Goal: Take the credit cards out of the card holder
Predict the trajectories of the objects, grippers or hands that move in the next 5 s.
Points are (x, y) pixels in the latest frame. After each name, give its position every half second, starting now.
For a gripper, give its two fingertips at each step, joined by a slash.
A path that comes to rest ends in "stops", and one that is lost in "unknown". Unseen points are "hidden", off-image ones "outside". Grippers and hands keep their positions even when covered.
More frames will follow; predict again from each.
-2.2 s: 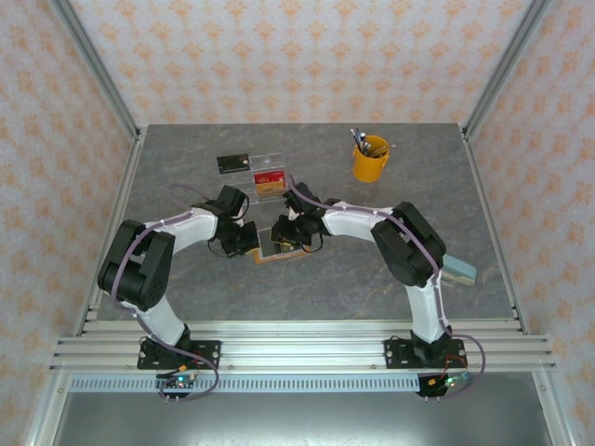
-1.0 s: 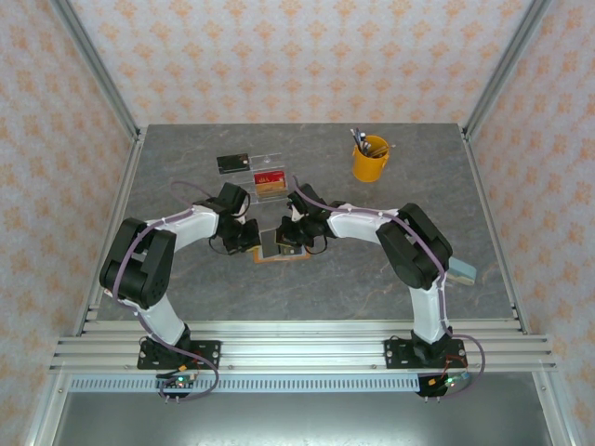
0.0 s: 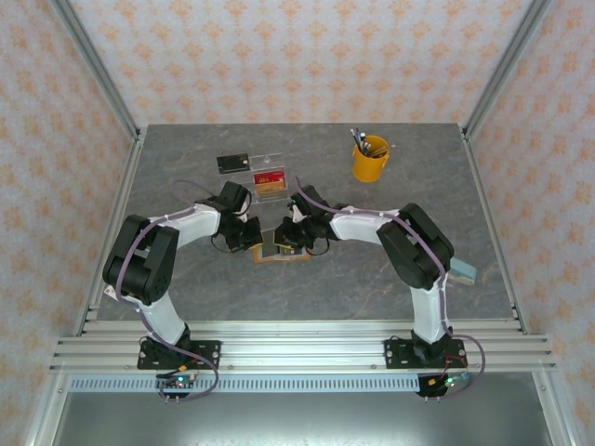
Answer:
black credit card: (270, 243) (271, 242) (279, 241) (290, 226) (284, 211) (279, 196) (273, 181) (245, 152) (234, 151) (235, 160) (237, 163)
robot's left gripper: (259, 244)/(260, 244) (259, 244)/(260, 244) (259, 243)/(260, 243) (252, 229)/(265, 222) (273, 218)/(286, 204) (281, 203)/(283, 199) (269, 183)/(269, 183) (238, 144)/(238, 144) (232, 155)/(232, 155) (230, 156)/(231, 157) (236, 166)/(236, 166)
robot's right gripper: (275, 242)/(279, 244) (277, 243)/(279, 244) (285, 242)/(285, 242) (297, 228)/(297, 228) (293, 209)/(293, 209) (292, 201)/(292, 201) (300, 192)/(311, 203) (313, 198)/(335, 208) (315, 201)/(337, 211) (311, 196)/(331, 209) (311, 195)/(331, 209)

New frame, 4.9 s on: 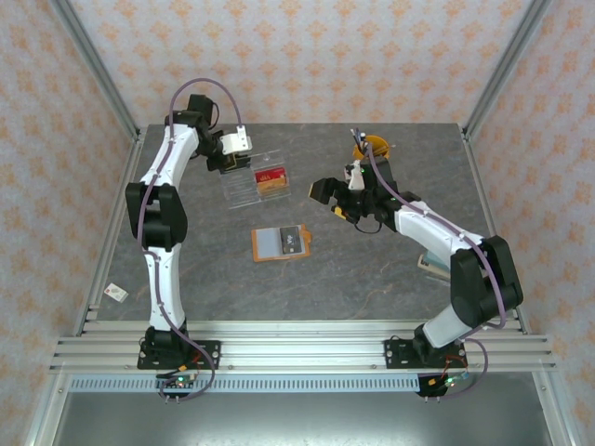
robot's left gripper: (234, 163)/(234, 164) (238, 168)/(238, 169) (236, 164)/(238, 172) (229, 131)/(236, 145) (238, 187)/(252, 190) (253, 226)/(265, 223) (269, 236)/(274, 234) (278, 246)/(281, 245) stops
robot's right gripper: (311, 195)/(331, 209) (311, 195)/(331, 209) (311, 195)/(331, 209) (303, 213)/(326, 220) (293, 245)/(309, 247) (291, 236)/(301, 238) (296, 241)/(303, 242) stops

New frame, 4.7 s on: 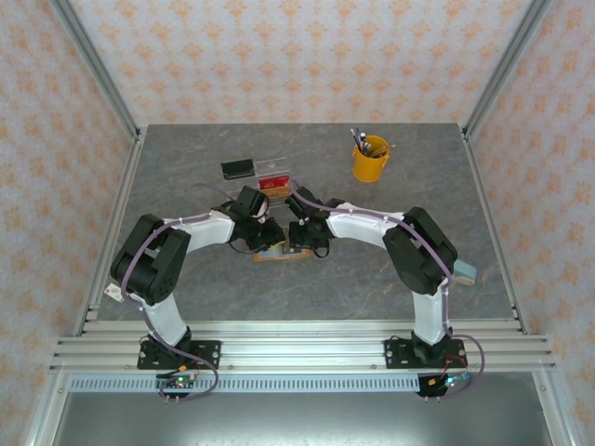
black VIP credit card: (291, 240) (291, 240) (291, 239) (291, 239) (289, 239) (284, 240) (281, 241) (280, 241) (279, 240) (269, 238) (247, 226)
robot's left gripper: (280, 243)/(284, 241) (280, 243)/(283, 241) (281, 242)/(284, 240) (282, 240)/(283, 240) (280, 241)/(281, 240) (274, 242)/(275, 241) (269, 243)/(270, 243) (268, 244)/(274, 240) (271, 244)/(276, 240) (266, 241)/(266, 241) (239, 227)/(239, 227)

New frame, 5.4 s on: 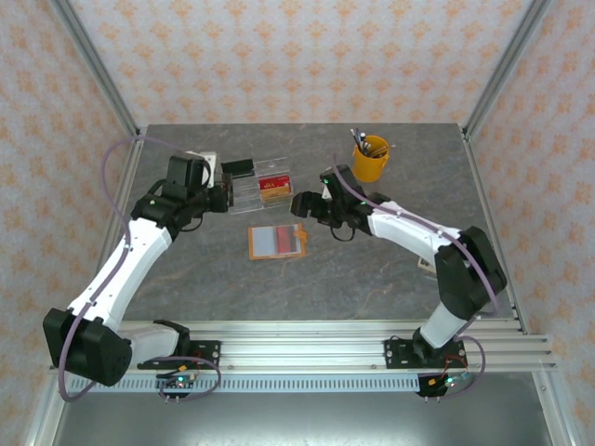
black VIP credit card: (229, 190) (238, 167) stops
robot's left gripper: (223, 192)/(224, 192) (231, 161)/(232, 161) (231, 156)/(232, 156) (236, 160)/(236, 161) (234, 160)/(235, 161) (235, 162)/(235, 164) (236, 153)/(239, 161) (235, 152)/(243, 158) (224, 202)/(236, 200) (240, 227)/(249, 224) (256, 246)/(260, 245)
robot's right gripper: (294, 208)/(316, 215) (318, 204)/(345, 214) (317, 202)/(345, 211) (318, 202)/(346, 211) (318, 204)/(345, 213) (319, 204)/(346, 214) (319, 204)/(346, 214) (302, 222)/(323, 227) (285, 242)/(302, 245) (284, 240)/(299, 243) (284, 239)/(298, 242)

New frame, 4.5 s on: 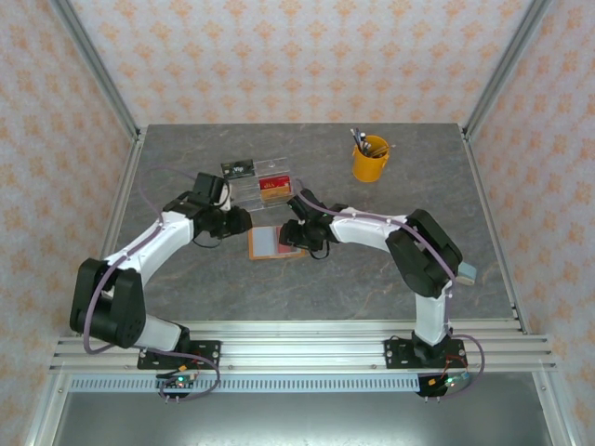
red credit card: (285, 239) (285, 239) (285, 239) (283, 239) (283, 238) (284, 238) (284, 238) (283, 238) (276, 239) (268, 241) (264, 242)
robot's left gripper: (241, 227)/(249, 225) (256, 246)/(260, 245) (256, 250)/(258, 249) (256, 250)/(258, 249) (256, 249)/(257, 249) (257, 249)/(258, 249) (257, 249)/(258, 249) (257, 249)/(258, 249) (236, 239)/(249, 235) (203, 242)/(226, 229) (206, 245)/(231, 228)
robot's right gripper: (284, 240)/(299, 243) (284, 239)/(298, 242) (283, 240)/(297, 243) (279, 241)/(293, 244) (285, 239)/(299, 243) (284, 240)/(298, 243) (283, 240)/(296, 243) (278, 241)/(289, 243) (267, 235)/(280, 239) (256, 237)/(269, 242) (270, 234)/(280, 238)

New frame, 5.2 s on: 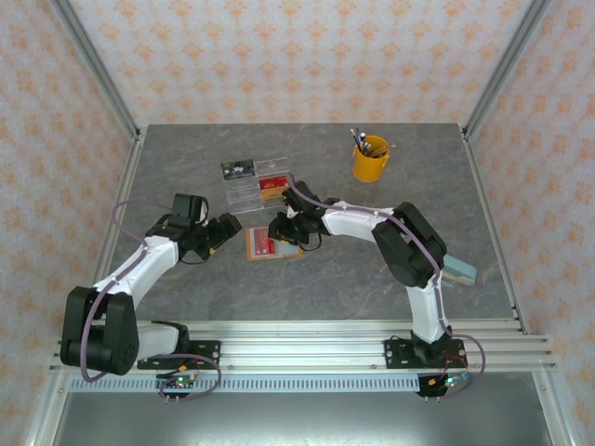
red credit card: (264, 242) (264, 242) (263, 241) (263, 240) (267, 236) (276, 216) (280, 199) (277, 190) (273, 186) (269, 182) (275, 175)
robot's left gripper: (219, 245)/(238, 229) (247, 246)/(254, 239) (251, 249)/(255, 246) (251, 248)/(254, 246) (250, 248)/(255, 244) (243, 235)/(255, 226) (263, 206)/(274, 193) (273, 193)/(277, 186) (271, 191)/(271, 191) (265, 185)/(265, 185) (273, 175)/(273, 176)
robot's right gripper: (271, 237)/(279, 239) (270, 239)/(276, 241) (268, 241)/(273, 242) (267, 240)/(270, 241) (277, 238)/(277, 238) (291, 222)/(291, 222) (286, 194)/(286, 194) (285, 191)/(285, 191) (285, 195)/(289, 201) (313, 198)/(337, 208) (326, 201)/(354, 210)

